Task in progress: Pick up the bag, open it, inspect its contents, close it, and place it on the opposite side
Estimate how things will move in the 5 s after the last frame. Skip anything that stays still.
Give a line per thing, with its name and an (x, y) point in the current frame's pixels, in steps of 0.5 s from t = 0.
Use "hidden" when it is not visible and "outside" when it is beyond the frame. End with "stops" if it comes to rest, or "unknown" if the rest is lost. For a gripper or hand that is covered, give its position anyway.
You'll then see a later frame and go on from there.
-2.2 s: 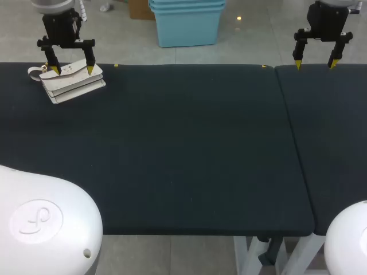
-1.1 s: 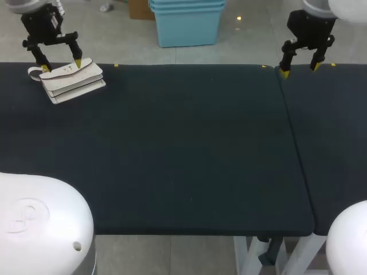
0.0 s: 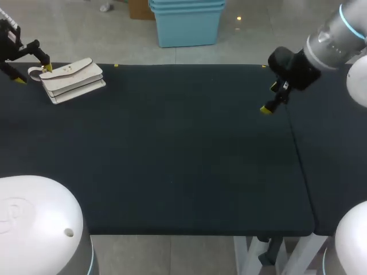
white handbag: (72, 81) (72, 81) (72, 81) (72, 81) (72, 81) (72, 81) (72, 81) (73, 81) (76, 85) (84, 93) (91, 103)
robot's left gripper: (36, 73) (35, 74) (23, 77) (22, 79) (24, 85) (34, 85) (42, 82) (47, 84) (48, 86) (55, 91) (62, 98)
robot's right gripper: (271, 98) (261, 112) (250, 122) (246, 123) stops

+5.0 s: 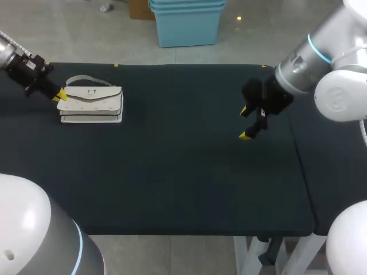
white handbag: (91, 103) (93, 105) (95, 107) (99, 108) (110, 111) (122, 115) (136, 119) (159, 122) (179, 127) (188, 129) (187, 128)
robot's left gripper: (62, 98) (65, 98) (64, 101) (68, 102) (86, 104) (88, 106) (108, 114) (130, 114) (152, 120) (161, 121) (149, 116)

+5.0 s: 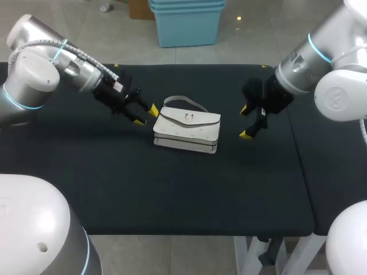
robot's left gripper: (149, 116) (136, 100) (135, 92) (137, 91) (150, 89) (152, 97) (150, 100) (152, 103) (155, 104) (158, 105) (165, 112)
robot's right gripper: (245, 123) (236, 112) (225, 120) (220, 121) (208, 132) (205, 138) stops

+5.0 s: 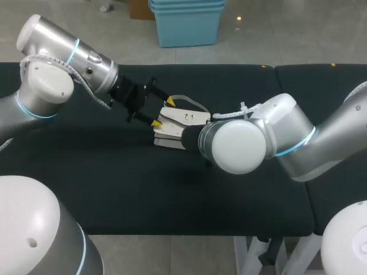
white handbag: (187, 129) (187, 129) (192, 127) (191, 125) (189, 124) (189, 124) (189, 124) (189, 122) (188, 121) (188, 119) (188, 117)
robot's left gripper: (165, 112) (174, 115) (179, 113) (179, 102) (177, 97) (179, 103) (186, 103) (187, 102) (188, 102) (188, 102) (189, 89)
robot's right gripper: (207, 137) (207, 137) (207, 136) (206, 135) (206, 137) (206, 137) (206, 137) (206, 137) (205, 136) (210, 127) (211, 113)

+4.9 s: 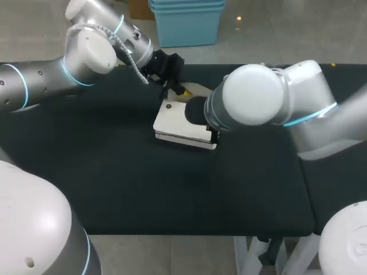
white handbag: (188, 117) (189, 114) (194, 112) (196, 110) (197, 108) (197, 110) (196, 111) (196, 113) stops
robot's left gripper: (188, 91) (186, 85) (190, 84) (191, 80) (192, 77) (191, 77) (192, 77) (190, 78) stops
robot's right gripper: (211, 116) (214, 104) (218, 96) (213, 91) (213, 90) (217, 97) (215, 101) (213, 106) (212, 108) (212, 112) (210, 116)

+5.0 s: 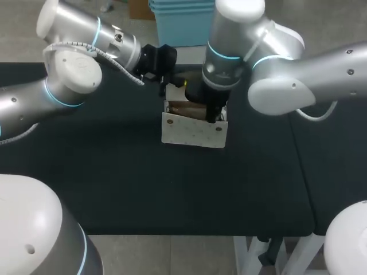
white handbag: (195, 114) (195, 114) (195, 114) (195, 114) (194, 113) (194, 113) (193, 114) (192, 116) (190, 117) (189, 122) (188, 125)
robot's left gripper: (188, 81) (187, 81) (188, 80) (187, 80) (187, 81) (188, 82) (189, 85) (188, 88) (186, 91) (187, 98) (185, 102)
robot's right gripper: (210, 116) (209, 117) (209, 116) (209, 116) (209, 101) (211, 97) (212, 107) (212, 113) (207, 131) (202, 144) (204, 143)

